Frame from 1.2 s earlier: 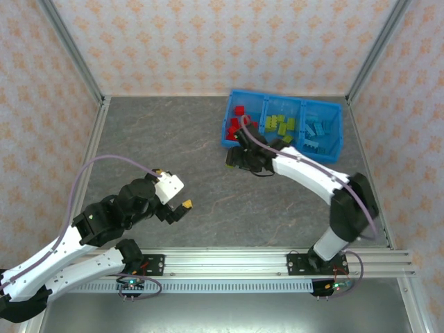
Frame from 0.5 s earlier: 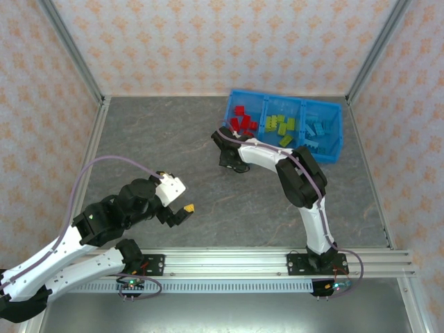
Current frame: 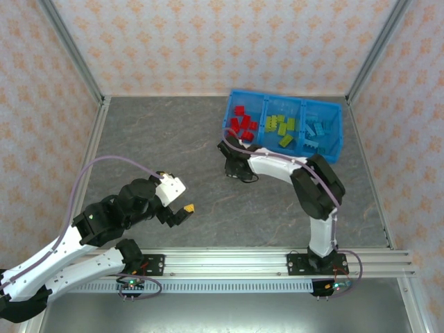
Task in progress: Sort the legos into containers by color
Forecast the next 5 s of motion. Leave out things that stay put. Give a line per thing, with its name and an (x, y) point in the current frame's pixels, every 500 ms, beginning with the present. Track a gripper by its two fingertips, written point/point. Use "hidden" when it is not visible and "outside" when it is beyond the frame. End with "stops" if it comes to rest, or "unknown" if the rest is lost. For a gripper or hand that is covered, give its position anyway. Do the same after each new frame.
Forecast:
blue lego brick: hidden (245, 158) (245, 158) (245, 158) hidden hidden hidden hidden hidden hidden (312, 139)
robot's left gripper: (174, 180)/(192, 204) (174, 180)/(192, 204) (174, 179)/(192, 204) (174, 179)/(192, 204) (174, 180)/(192, 204) (174, 180)/(192, 204) (174, 180)/(192, 204) (174, 179)/(192, 204) (173, 179)/(192, 204) (173, 179)/(191, 204) (148, 167)/(177, 177)
robot's right gripper: (233, 171)/(239, 172) (268, 131)/(274, 133) (277, 113)/(285, 116) (280, 118)/(292, 123) (242, 165)/(259, 162) (238, 164)/(257, 156) (237, 163)/(249, 159) (243, 168)/(249, 166) (306, 129)/(312, 132) (320, 128)/(329, 135) (316, 142)/(332, 153)

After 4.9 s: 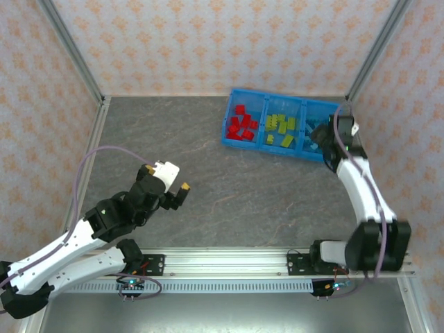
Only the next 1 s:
robot's left gripper: (157, 169)/(184, 184) (124, 171)/(151, 169) (132, 161)/(156, 159)
robot's right gripper: (319, 133)/(332, 145) (310, 170)/(331, 180) (305, 154)/(327, 161)

